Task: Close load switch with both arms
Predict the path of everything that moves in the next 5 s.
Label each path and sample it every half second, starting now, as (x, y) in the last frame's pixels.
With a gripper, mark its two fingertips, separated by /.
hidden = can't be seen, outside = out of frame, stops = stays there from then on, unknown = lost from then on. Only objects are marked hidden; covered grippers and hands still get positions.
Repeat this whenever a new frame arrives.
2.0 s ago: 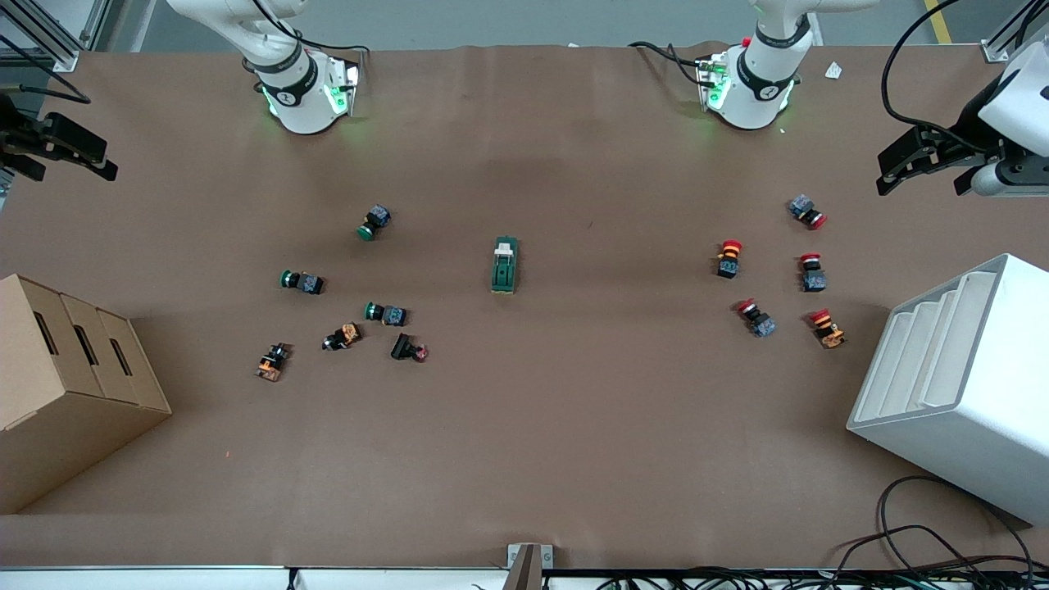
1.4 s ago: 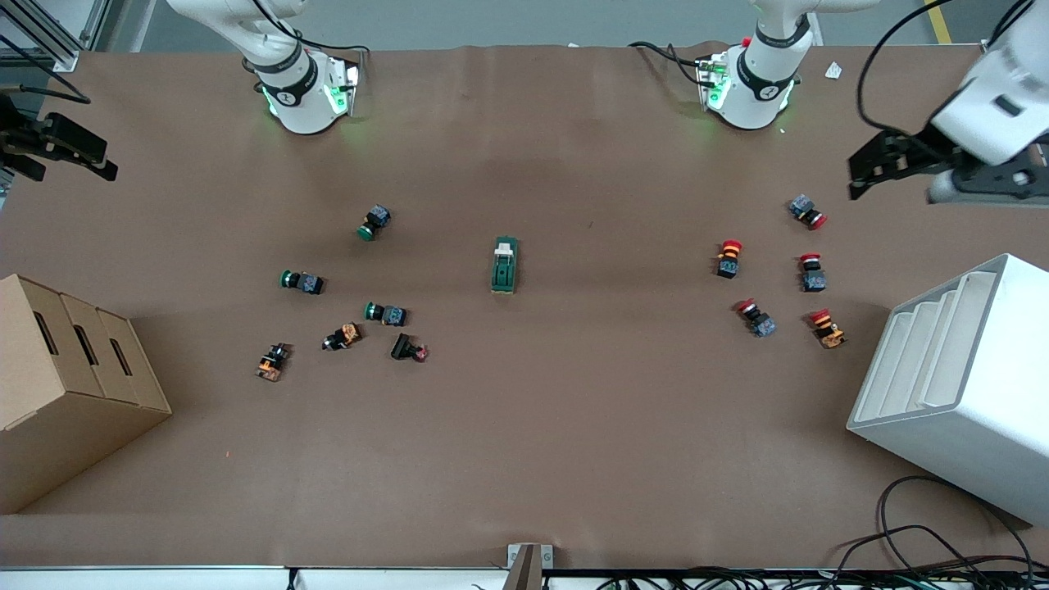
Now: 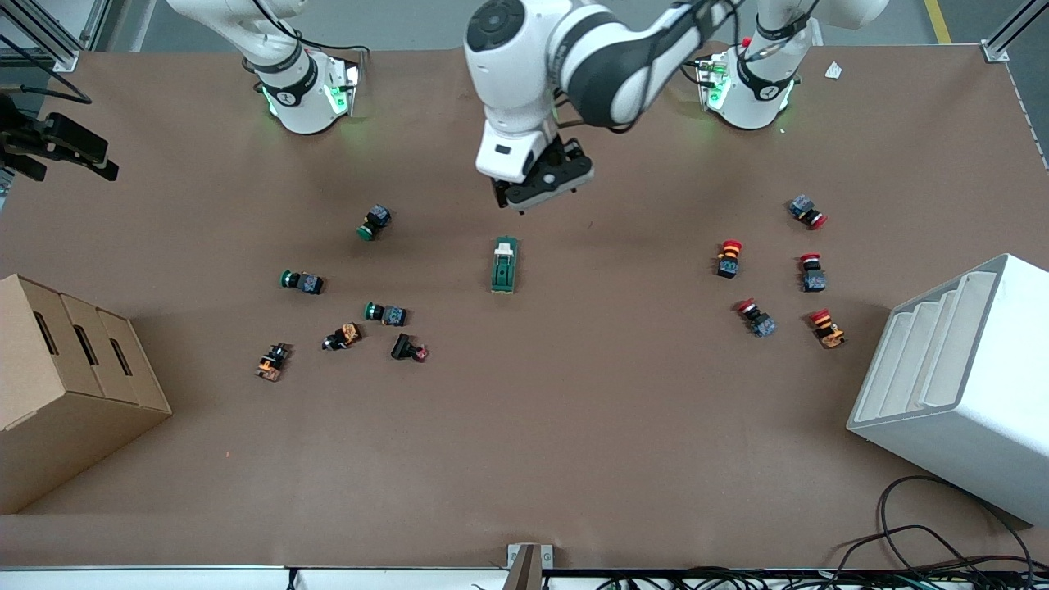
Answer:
robot's left gripper: (521, 209)/(568, 189) (491, 200)/(531, 179) (494, 209)/(534, 196) (489, 227)/(528, 222) (486, 236)/(525, 235) (480, 244)/(519, 243) (486, 248)/(525, 246) stops
robot's right gripper: (47, 175)/(114, 175) (51, 181)/(117, 181) (101, 238)/(159, 239) (161, 258)/(216, 266) (298, 255)/(345, 280) (425, 260)/(462, 291) (477, 264)/(507, 293) (492, 256)/(522, 282) (504, 243)/(535, 269) stops

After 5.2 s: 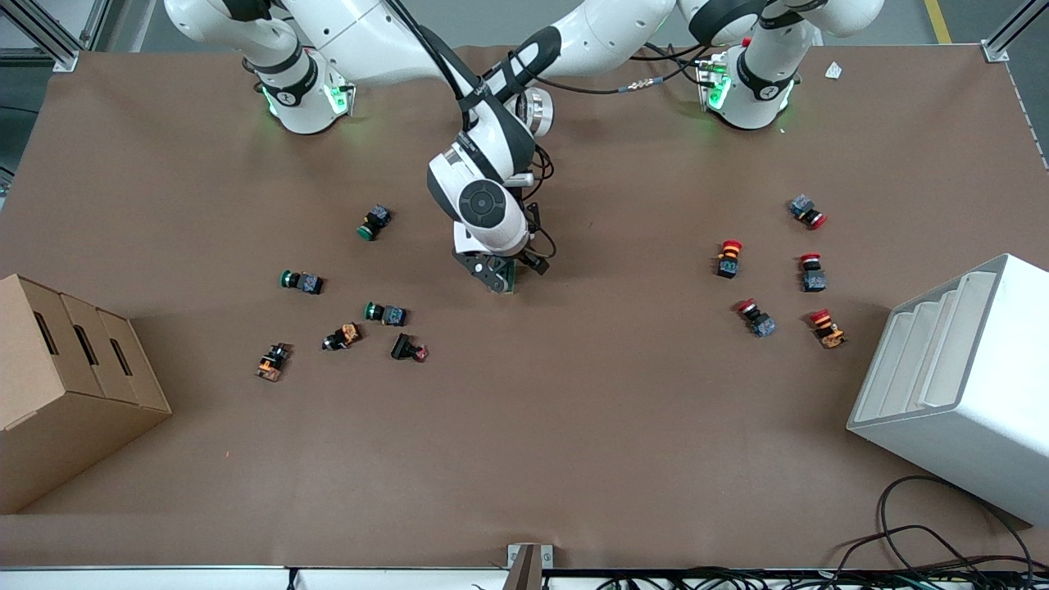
robot's left gripper: (486, 253)/(526, 252) (487, 255)/(527, 254) (488, 259)/(528, 258) (488, 259)/(528, 258) (488, 259)/(528, 258) (489, 261)/(529, 260) (489, 261)/(529, 260) (487, 262)/(527, 261) (468, 266)/(510, 264) (466, 281)/(513, 273) (477, 282)/(531, 273)
robot's right gripper: (506, 240)/(537, 265) (508, 240)/(539, 266) (505, 262)/(536, 289) (502, 268)/(533, 295) (500, 278)/(531, 305) (497, 288)/(527, 315) (500, 296)/(530, 322) (452, 318)/(487, 342) (286, 329)/(335, 336) (120, 298)/(175, 296) (75, 281)/(135, 280)

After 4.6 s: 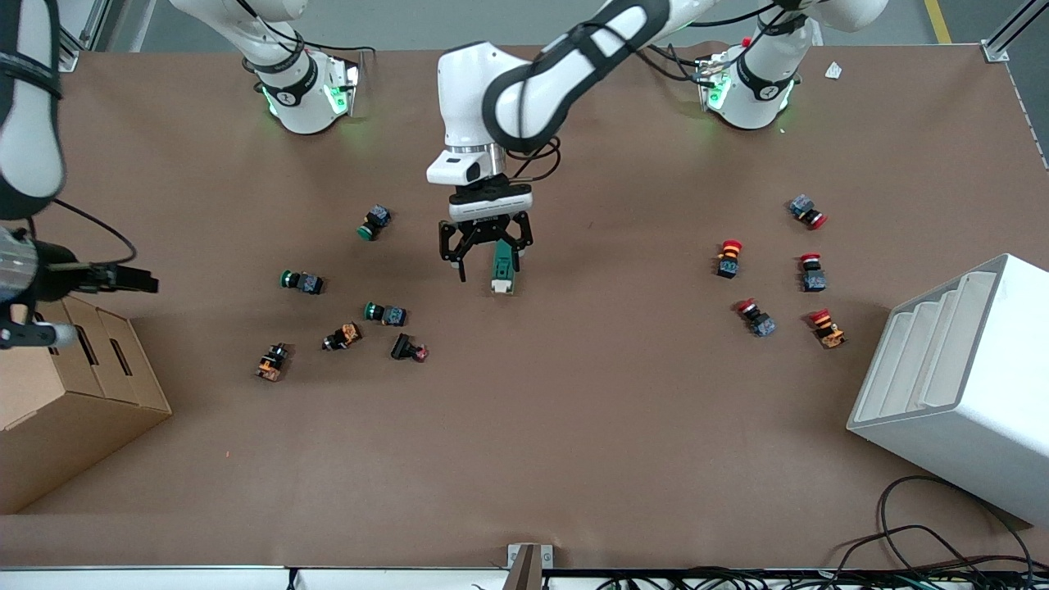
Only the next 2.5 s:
robot's left gripper: (465, 280)/(514, 271) (490, 287)/(546, 277) (610, 286)/(671, 275) (785, 276)/(854, 279) (844, 230)/(917, 233) (862, 197)/(933, 201)
robot's right gripper: (97, 286)/(153, 286) (76, 281)/(136, 281) (111, 281)/(171, 279) (114, 275)/(174, 273) (101, 258)/(163, 258) (88, 233)/(151, 234)

